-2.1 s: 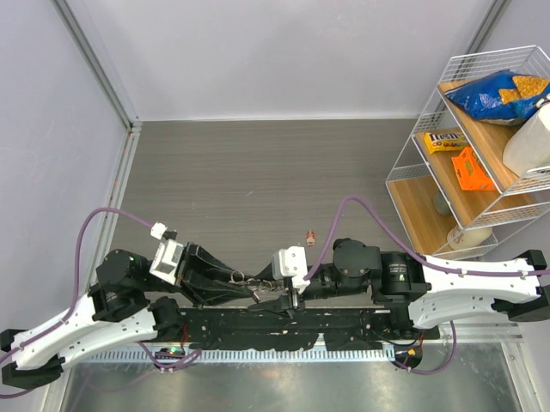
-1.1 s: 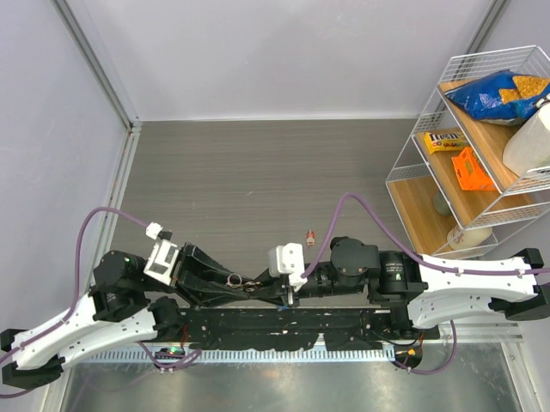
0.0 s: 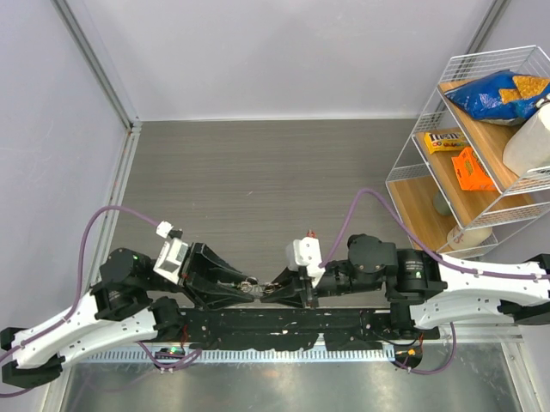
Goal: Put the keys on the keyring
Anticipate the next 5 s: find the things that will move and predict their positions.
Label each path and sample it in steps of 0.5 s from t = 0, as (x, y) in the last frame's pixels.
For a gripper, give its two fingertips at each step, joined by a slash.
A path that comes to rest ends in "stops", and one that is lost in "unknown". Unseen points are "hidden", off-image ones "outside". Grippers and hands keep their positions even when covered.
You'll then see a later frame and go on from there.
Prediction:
metal keyring holder with tagged keys: (265, 291) (274, 295) (282, 319) (279, 342) (270, 345) (255, 344) (249, 343) stops
robot's left gripper: (258, 280)/(255, 294) (252, 281)/(249, 298) (227, 292)/(220, 316) (241, 297)/(231, 322) (239, 302)/(229, 326) (239, 304)/(229, 327) (237, 305)/(228, 327) (239, 305)/(231, 324) (241, 305)/(234, 321) (234, 309)/(227, 325) (230, 310)/(223, 326)
robot's right gripper: (261, 298)/(261, 294) (272, 303)/(271, 298) (282, 324)/(280, 319) (282, 350)/(279, 345) (272, 353)/(269, 349) (255, 351)/(252, 347) (249, 349)/(246, 345) stops

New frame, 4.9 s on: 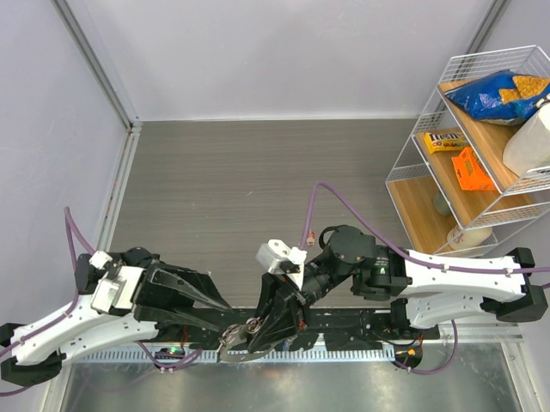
metal keyring holder with tagged keys: (247, 342) (247, 342) (246, 342) (240, 344) (240, 343) (243, 334) (253, 318) (263, 301) (267, 287) stops
robot's left gripper: (230, 310)/(223, 327) (235, 308)/(228, 325) (234, 311)/(227, 327) (240, 311)/(233, 324) (238, 314)/(234, 322) (226, 299)/(216, 325) (234, 274)/(225, 306) (244, 265)/(238, 297) (251, 258)/(248, 290) (253, 257)/(252, 284) (257, 261)/(256, 276)
robot's right gripper: (248, 348)/(245, 344) (248, 348)/(244, 344) (246, 347)/(243, 343) (242, 348)/(239, 344) (241, 347)/(238, 343) (242, 340)/(240, 336) (252, 320)/(251, 315) (255, 304)/(255, 300) (259, 289)/(259, 285) stops

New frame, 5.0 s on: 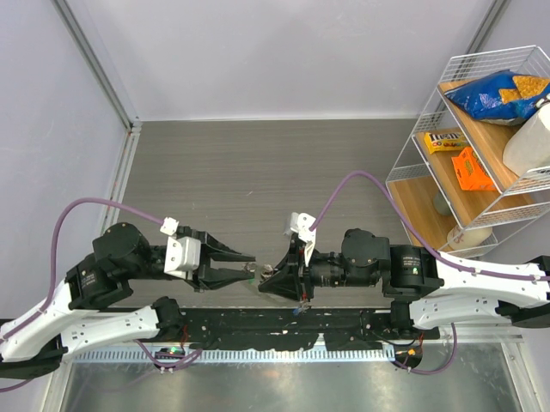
metal keyring holder with tagged keys: (269, 284) (269, 285) (271, 299) (274, 311) (277, 317) (279, 317) (283, 313) (285, 315) (288, 313) (287, 306) (286, 303)
robot's left gripper: (257, 261)/(256, 274) (256, 265)/(256, 271) (257, 285)/(256, 285) (257, 301)/(257, 301) (259, 309)/(258, 310) (260, 309)/(259, 310) (264, 301)/(263, 305) (268, 293)/(266, 298) (258, 293)/(254, 307) (264, 278)/(260, 297) (266, 273)/(263, 292)
robot's right gripper: (260, 286)/(261, 282) (260, 289)/(261, 285) (264, 305)/(264, 301) (268, 318)/(267, 313) (273, 324)/(272, 319) (274, 323)/(273, 319) (276, 319)/(276, 314) (280, 321)/(279, 317) (282, 319)/(281, 314) (277, 307)/(277, 303) (273, 305)/(274, 301)

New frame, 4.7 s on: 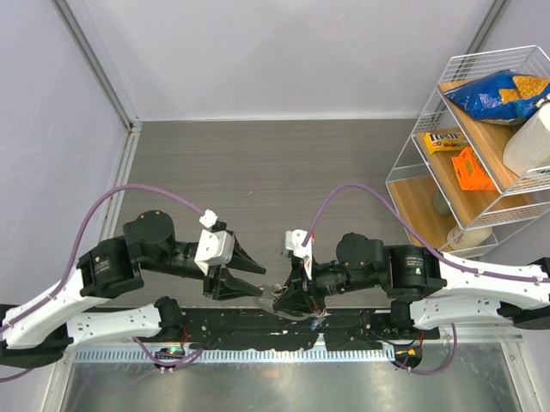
metal keyring holder with tagged keys: (286, 303) (285, 302) (285, 302) (285, 301) (286, 303) (286, 307) (285, 311) (285, 316) (286, 318) stops
robot's left gripper: (266, 274)/(263, 293) (265, 272)/(263, 291) (265, 268)/(264, 287) (265, 274)/(264, 285) (266, 284)/(265, 285) (266, 288)/(266, 289) (270, 297)/(270, 298) (266, 301)/(265, 302) (267, 303)/(266, 304) (269, 303)/(269, 304) (272, 303)/(270, 306)
robot's right gripper: (274, 306)/(275, 302) (273, 305)/(274, 301) (273, 305)/(274, 301) (274, 305)/(275, 301) (276, 306)/(276, 302) (276, 310)/(275, 306) (279, 319)/(278, 315) (279, 322)/(278, 317) (280, 324)/(279, 320) (281, 327)/(280, 323) (283, 329)/(281, 325)

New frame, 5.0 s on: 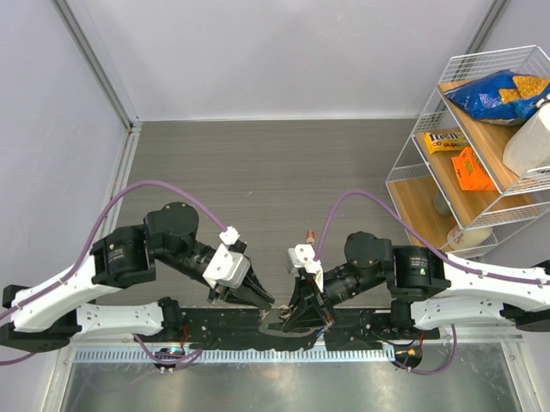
robot's left gripper: (272, 302)/(271, 306) (274, 303)/(272, 307) (272, 305)/(271, 308) (269, 310)/(267, 314) (267, 315)/(266, 316) (267, 314)/(267, 315) (269, 299)/(269, 300) (265, 305)/(264, 305) (269, 310)/(268, 311) (270, 309)/(266, 318) (266, 318)/(266, 318)

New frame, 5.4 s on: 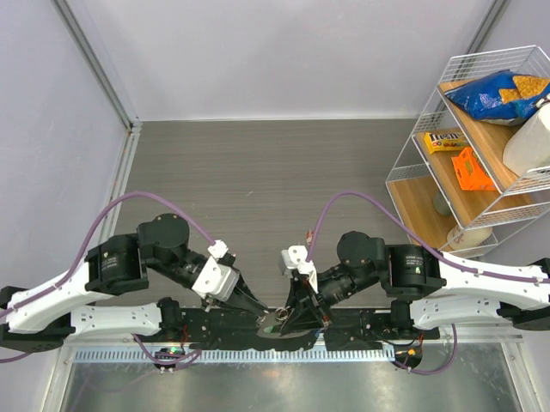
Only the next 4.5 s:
metal keyring holder with tagged keys: (284, 324) (281, 298) (282, 288) (270, 289) (262, 293) (275, 322) (282, 333) stops
robot's left gripper: (264, 314)/(264, 314) (273, 283)/(273, 284) (275, 276)/(275, 277) (270, 279)/(270, 279) (267, 283)/(267, 284) (264, 282)/(264, 282) (264, 280)/(265, 280) (277, 291)/(280, 302) (288, 327)/(293, 335) (293, 338)/(298, 343)
robot's right gripper: (281, 330)/(279, 323) (293, 306)/(291, 281) (288, 281)/(290, 256) (280, 290)/(278, 268) (270, 287)/(269, 275) (264, 286)/(263, 278) (281, 294)/(281, 279) (303, 313)/(307, 300) (315, 346)/(318, 335) (315, 360)/(318, 348)

